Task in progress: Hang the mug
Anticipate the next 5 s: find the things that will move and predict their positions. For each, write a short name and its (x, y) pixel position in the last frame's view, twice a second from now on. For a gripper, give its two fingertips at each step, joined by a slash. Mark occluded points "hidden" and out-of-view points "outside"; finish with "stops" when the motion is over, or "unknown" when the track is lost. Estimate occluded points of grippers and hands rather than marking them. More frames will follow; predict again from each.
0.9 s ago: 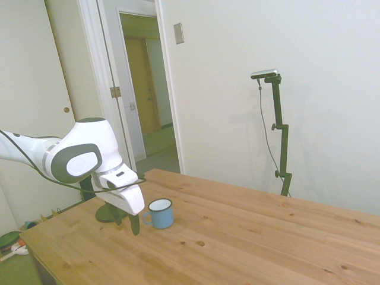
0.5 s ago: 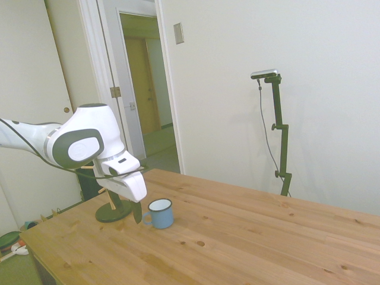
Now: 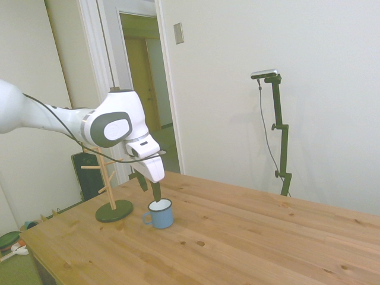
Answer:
blue enamel mug: (159, 214) (159, 214) (159, 214) (159, 214) (159, 214) (160, 214) (162, 213) (161, 201) (157, 180) (150, 163) (146, 151)
gripper: (157, 199)/(145, 189) (165, 210)/(155, 199) (170, 217)/(160, 206) (170, 217)/(160, 207) (169, 215)/(162, 208) (167, 213)/(165, 211) (166, 212)/(166, 212) (166, 196)/(166, 196) (160, 174)/(160, 174) (153, 149)/(152, 149) (151, 141)/(151, 141)

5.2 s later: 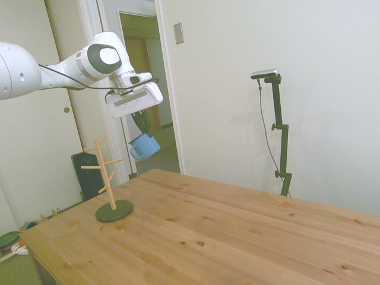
blue enamel mug: (144, 147) (139, 145) (136, 148) (132, 150) (128, 152) (128, 153) (129, 153) (128, 153) (127, 154) (124, 155) (120, 156)
gripper: (149, 135)/(149, 135) (145, 135)/(144, 135) (142, 139)/(142, 139) (138, 140)/(138, 140) (133, 142)/(133, 142) (132, 143)/(132, 143) (134, 143)/(134, 143) (136, 143)/(136, 143) (134, 144)/(134, 145) (129, 146)/(129, 146) (126, 145)/(126, 145)

